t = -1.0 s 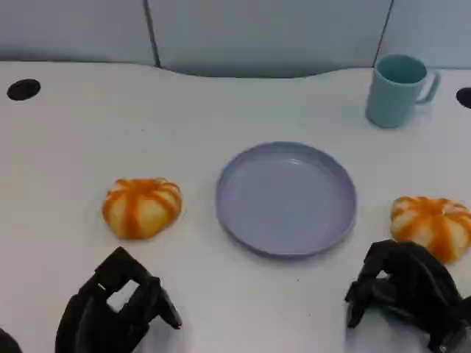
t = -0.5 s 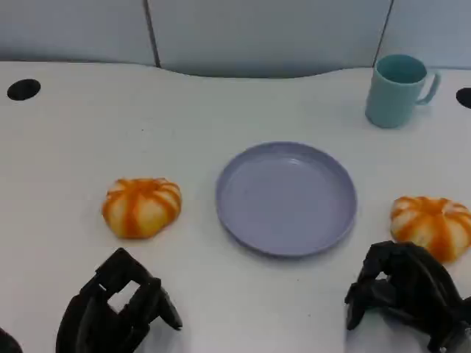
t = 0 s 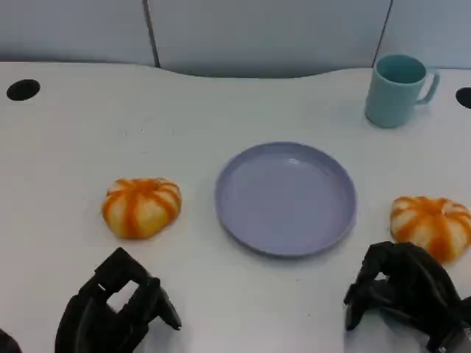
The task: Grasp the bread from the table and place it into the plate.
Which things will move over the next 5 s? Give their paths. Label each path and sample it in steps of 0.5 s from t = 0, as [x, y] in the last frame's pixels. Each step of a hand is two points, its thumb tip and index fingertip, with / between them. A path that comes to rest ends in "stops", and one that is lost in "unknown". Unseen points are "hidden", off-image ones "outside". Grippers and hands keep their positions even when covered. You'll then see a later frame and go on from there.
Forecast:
orange striped bread bun: [141, 207] [141, 207] [141, 207] [141, 207] [141, 206] [144, 206] [151, 202] [172, 184] [193, 165] [243, 173] [286, 186]
left black robot hand: [178, 327]/[158, 284] [165, 279]/[173, 240] [158, 272]/[169, 189] [149, 248]/[159, 162] [146, 231]/[154, 166] [147, 227]/[156, 175] [153, 223]/[162, 179] [175, 209]/[180, 163] [197, 196]/[199, 147] [241, 205]/[251, 156] [276, 214]/[294, 169]
right black robot hand: [348, 329]/[345, 302] [346, 330]/[342, 302] [344, 328]/[340, 301] [340, 327]/[336, 300] [339, 327]/[336, 300] [340, 330]/[336, 302] stops

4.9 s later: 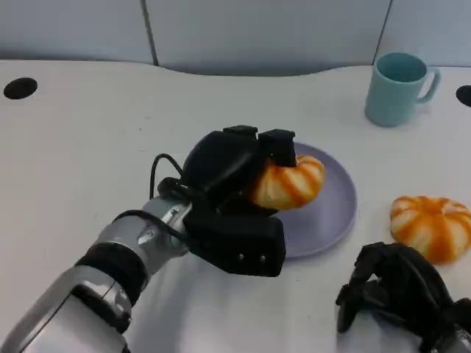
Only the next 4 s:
orange striped bread bun: [286, 182] [286, 203] [289, 213] [291, 219] stops
left black robot hand: [277, 211]/[294, 165] [274, 224]/[295, 186] [283, 220]/[302, 160] [280, 211]/[295, 142] [235, 221]/[221, 174] [193, 277]/[161, 236] [179, 297]/[145, 255] [173, 305]/[139, 262] [169, 310]/[135, 266]
right black robot hand: [341, 332]/[336, 303] [339, 335]/[335, 307] [339, 336]/[334, 307] [340, 336]/[335, 306] [341, 332]/[337, 304] [343, 332]/[339, 304] [347, 331]/[342, 304] [350, 331]/[345, 304] [352, 331]/[347, 304]

